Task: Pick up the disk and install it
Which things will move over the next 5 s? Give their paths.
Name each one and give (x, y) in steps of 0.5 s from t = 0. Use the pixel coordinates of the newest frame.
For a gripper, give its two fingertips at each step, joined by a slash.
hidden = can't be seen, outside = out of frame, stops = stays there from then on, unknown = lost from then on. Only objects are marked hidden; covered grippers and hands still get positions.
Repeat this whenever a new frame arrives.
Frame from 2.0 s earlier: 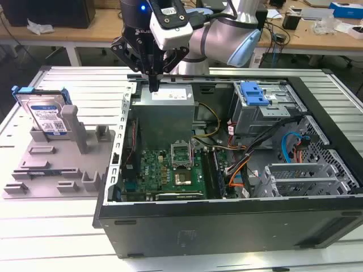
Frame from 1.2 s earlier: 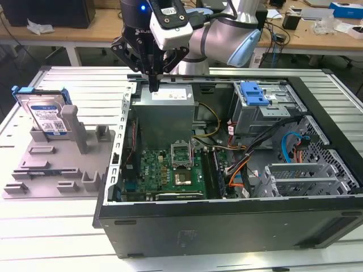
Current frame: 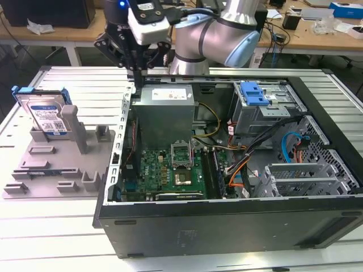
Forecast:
gripper: (145, 86)/(145, 86) (136, 82)/(136, 82) (123, 79)/(122, 79) (111, 76)/(111, 76) (99, 74)/(99, 74) (82, 71)/(82, 71) (65, 70)/(65, 70) (51, 70)/(51, 70) (42, 70)/(42, 70) (38, 70)/(38, 70) (38, 70)/(38, 70)

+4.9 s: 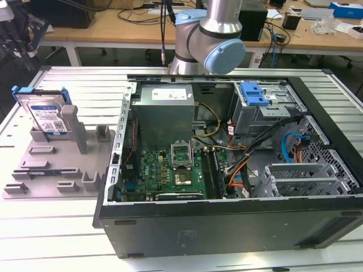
gripper: (38, 70)/(38, 70) (38, 70)/(38, 70) (38, 70)/(38, 70) (38, 70)/(38, 70) (37, 71)/(37, 71) (37, 71)/(36, 71) (38, 71)/(35, 72) (45, 69)/(26, 74) stops

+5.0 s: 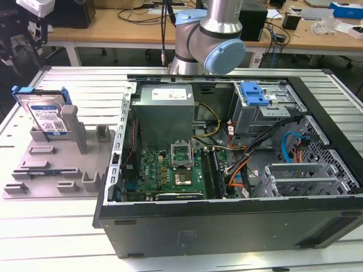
gripper: (43, 69)/(26, 77) (42, 69)/(26, 78) (41, 69)/(26, 78) (40, 69)/(26, 79) (38, 70)/(27, 80) (36, 70)/(28, 80) (36, 70)/(28, 80) (34, 71)/(26, 81) (31, 71)/(23, 81) stops

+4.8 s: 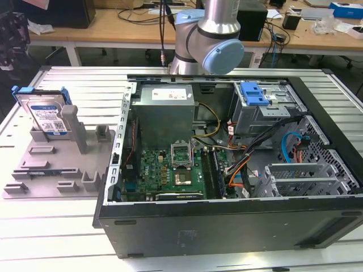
gripper: (30, 72)/(22, 82) (31, 73)/(23, 83) (31, 75)/(23, 85) (31, 76)/(24, 86) (31, 77)/(24, 87) (31, 79)/(24, 89) (31, 80)/(25, 90) (32, 81)/(26, 91) (32, 83)/(26, 93) stops

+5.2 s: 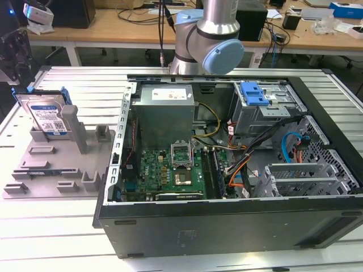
gripper: (33, 85)/(27, 95) (34, 86)/(28, 97) (34, 87)/(29, 98) (35, 89)/(29, 99) (35, 89)/(30, 100) (36, 90)/(30, 100) (36, 91)/(30, 101) (36, 92)/(31, 102) (37, 93)/(32, 104) (38, 95)/(33, 105) (38, 96)/(33, 106)

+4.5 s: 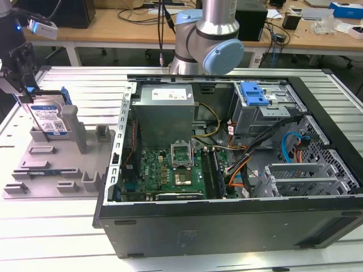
gripper: (38, 95)/(33, 105) (38, 96)/(33, 106) (39, 97)/(34, 108) (40, 99)/(35, 109) (40, 99)/(35, 110) (40, 100)/(35, 110) stops

